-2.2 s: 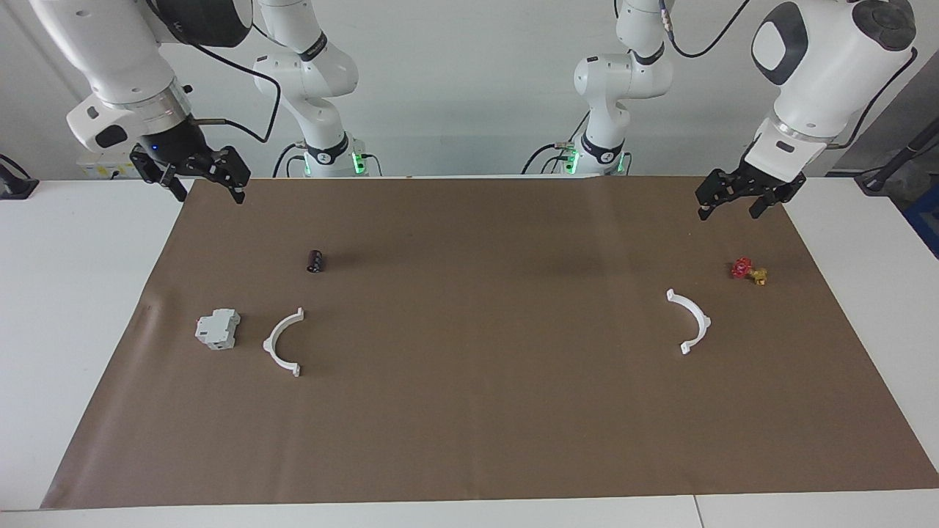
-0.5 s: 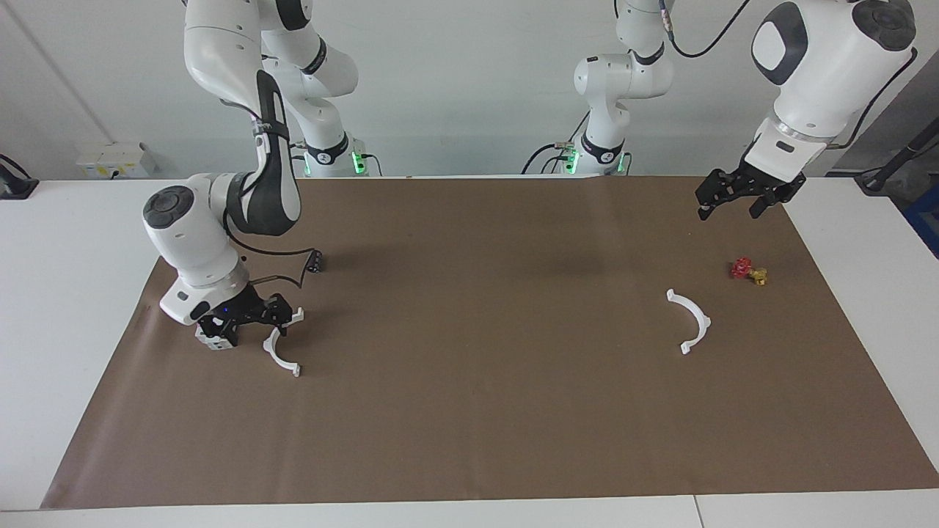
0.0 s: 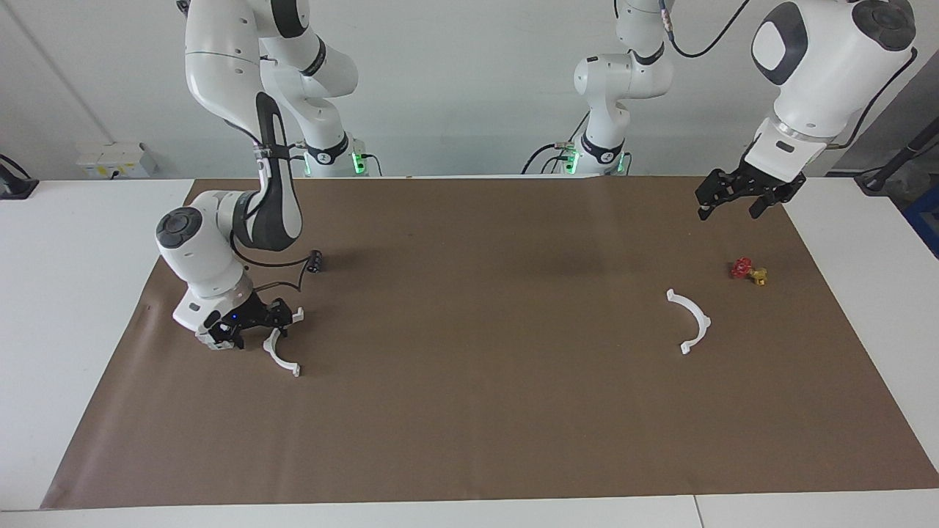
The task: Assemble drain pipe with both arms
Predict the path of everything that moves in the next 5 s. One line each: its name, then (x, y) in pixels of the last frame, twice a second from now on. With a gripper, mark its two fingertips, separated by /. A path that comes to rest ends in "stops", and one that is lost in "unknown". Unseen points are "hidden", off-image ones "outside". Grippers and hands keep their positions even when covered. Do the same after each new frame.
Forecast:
white half-ring pipe clamp: (282, 342) (282, 341) (283, 336) (299, 327) (349, 315) (439, 310) (474, 313) (486, 313) (494, 311) stops
robot's right gripper: (242, 345)/(283, 334) (259, 346)/(281, 340) (265, 346)/(275, 343) (288, 327)/(298, 327) (354, 310)/(364, 310) (424, 306)/(433, 306) (458, 315)/(467, 316) (473, 314)/(482, 314) (476, 312)/(485, 312) (463, 309)/(497, 309) (389, 294)/(434, 296)

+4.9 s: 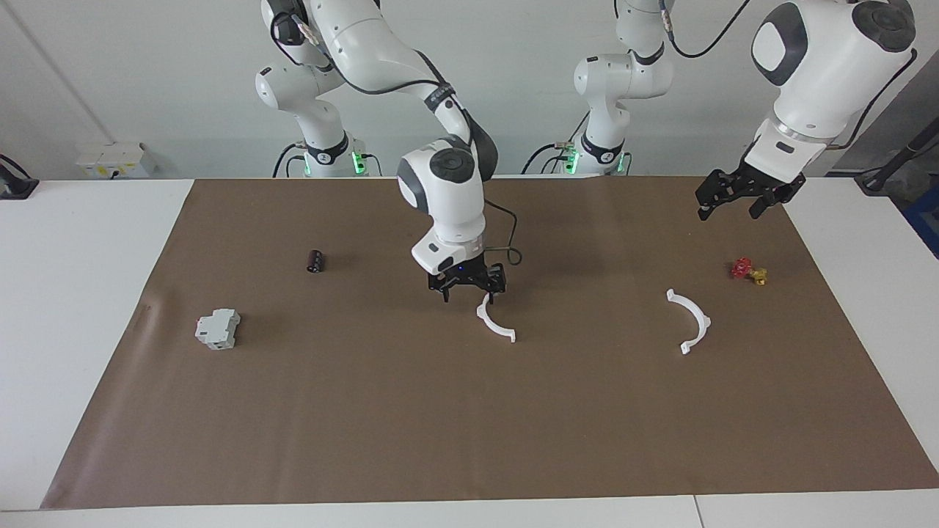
robot's left gripper: (710, 217)/(758, 215) (719, 250)/(764, 247) (700, 292)/(741, 289) (696, 317)/(737, 316) (699, 322)/(739, 318) (693, 330)/(731, 324) (690, 330)/(729, 325) (684, 328)/(722, 324) (686, 327)/(721, 324) (695, 328)/(709, 327) (699, 320)/(708, 319)
robot's right gripper: (421, 294)/(464, 297) (303, 293)/(350, 297) (219, 237)/(269, 241) (200, 193)/(251, 194) (183, 195)/(236, 196) (184, 195)/(237, 197) (187, 196)/(240, 197) (187, 196)/(240, 197) (187, 196)/(240, 197) (182, 199)/(236, 201) (181, 202)/(235, 203)

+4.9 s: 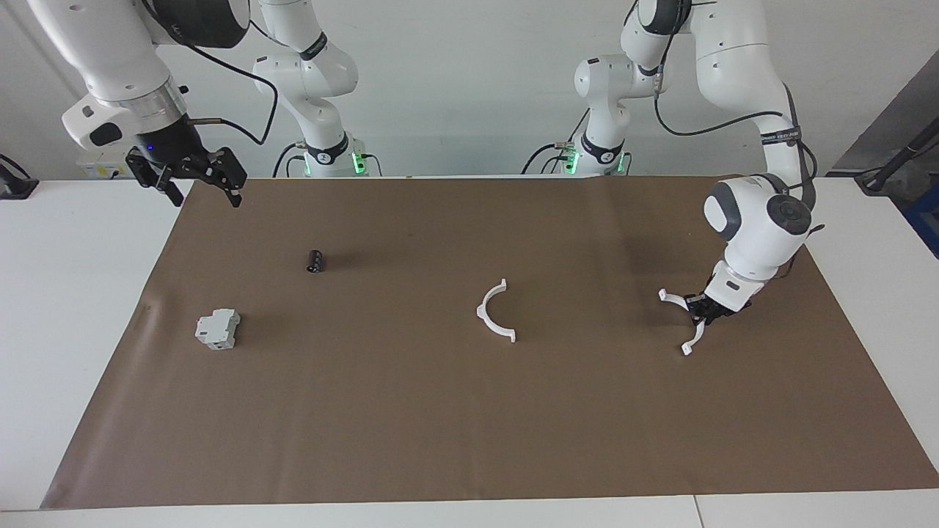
white half-ring pipe clamp: (687, 320) (702, 271) (701, 258) (673, 271) (626, 299) (590, 312) (555, 310) (555, 311) (548, 310) (538, 311) (538, 311)
robot's left gripper: (698, 324)/(707, 323) (714, 276)/(723, 275) (712, 263)/(722, 262) (673, 279)/(682, 278) (638, 301)/(647, 299) (597, 313)/(606, 311) (567, 312)/(575, 311) (569, 316)/(577, 315) (556, 314)/(565, 314) (548, 315)/(557, 315) (547, 315)/(555, 314)

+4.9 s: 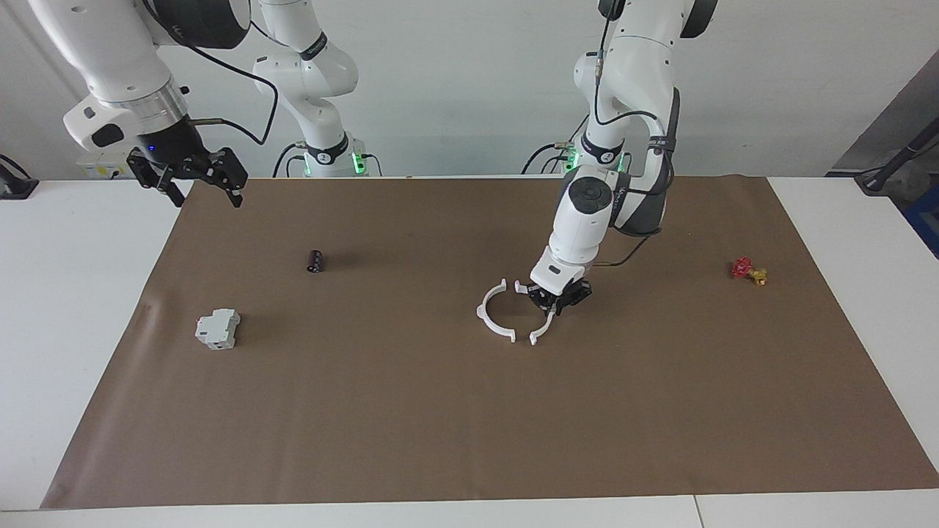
robot's left gripper: (548, 315)/(556, 314) (542, 313)/(551, 313) (541, 313)/(550, 312) (539, 311)/(547, 311) (539, 312)/(548, 312) (539, 312)/(548, 312) (537, 311)/(545, 311) (534, 311)/(542, 311) (534, 312)/(542, 312) (524, 311)/(552, 310) (520, 310)/(558, 308)

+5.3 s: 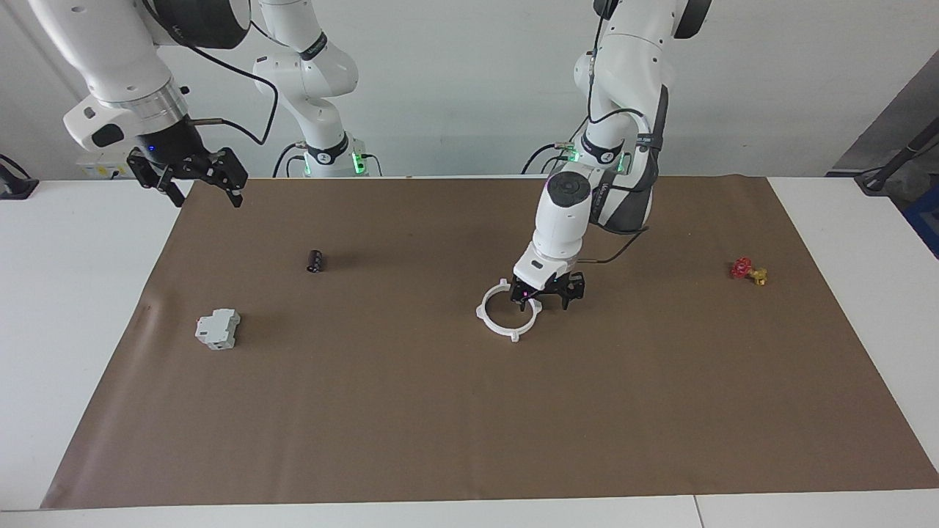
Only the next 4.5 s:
robot's left gripper: (524, 310)/(563, 308) (565, 298)/(608, 294) (621, 285)/(666, 280) (717, 233)/(764, 230) (719, 195)/(767, 194) (711, 191)/(759, 189) (714, 179)/(762, 177) stops

